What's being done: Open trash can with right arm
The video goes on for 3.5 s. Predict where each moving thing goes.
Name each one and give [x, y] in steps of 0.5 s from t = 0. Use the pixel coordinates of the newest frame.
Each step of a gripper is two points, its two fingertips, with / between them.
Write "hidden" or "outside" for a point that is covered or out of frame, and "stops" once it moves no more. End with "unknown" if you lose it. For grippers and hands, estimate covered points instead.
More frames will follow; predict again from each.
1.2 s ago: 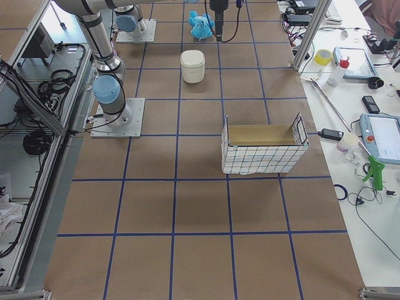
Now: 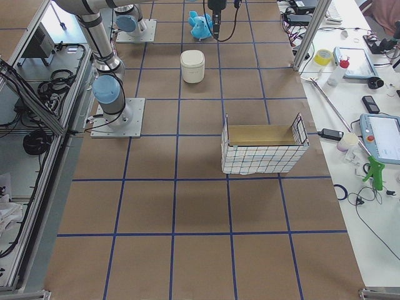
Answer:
cream trash can lid: [193, 57] [193, 57] [193, 57] [192, 56] [192, 54] [192, 52] [192, 49] [192, 47]
black robot gripper: [216, 39]/[216, 39] [206, 42]/[206, 42] [197, 51]/[197, 51] [193, 60]/[193, 60] [194, 55]/[194, 55] [198, 50]/[198, 50] [204, 46]/[204, 46] [211, 42]/[211, 42]

